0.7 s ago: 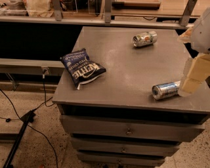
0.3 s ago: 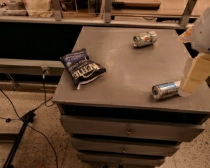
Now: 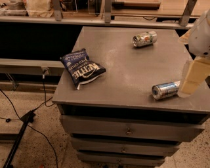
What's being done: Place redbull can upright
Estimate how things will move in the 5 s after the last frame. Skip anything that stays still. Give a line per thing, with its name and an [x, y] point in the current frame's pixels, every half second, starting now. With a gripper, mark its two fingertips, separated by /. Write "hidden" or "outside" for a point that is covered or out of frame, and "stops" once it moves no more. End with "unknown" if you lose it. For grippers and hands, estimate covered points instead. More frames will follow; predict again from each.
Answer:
blue and silver Red Bull can: [172, 89] [172, 89] [172, 89] [172, 89] [172, 89] [172, 89] [171, 88] [174, 84] [183, 76] [190, 63] [189, 57]
robot gripper with yellow fingers: [183, 96]/[179, 41] [182, 99]/[170, 51] [181, 101]/[165, 56] [179, 104]/[159, 60] [173, 108]/[151, 66] [167, 110]/[147, 71] [163, 103]/[149, 77] [161, 95]/[153, 79] [168, 87]/[159, 69] [174, 72]/[167, 52] [178, 64]/[172, 43]

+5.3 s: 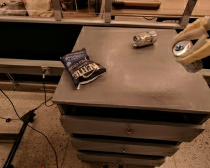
blue and silver Red Bull can: [187, 56] [182, 58] [174, 69] [167, 70] [165, 67] [170, 66] [178, 65] [185, 64] [188, 66] [190, 67] [191, 67]
robot gripper with yellow fingers: [179, 61]/[174, 39] [173, 62]/[169, 41] [168, 68]/[165, 52] [166, 66]/[163, 51] [166, 62]/[163, 47] [170, 62]/[167, 47] [177, 60]/[177, 46] [184, 59]/[186, 46] [186, 60]/[190, 48] [189, 63]/[194, 48] [196, 69]/[203, 44]

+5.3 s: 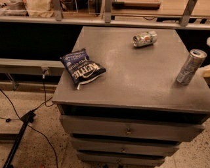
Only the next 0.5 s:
robot gripper with yellow fingers: [200, 73]/[208, 41] [205, 73]/[209, 42]

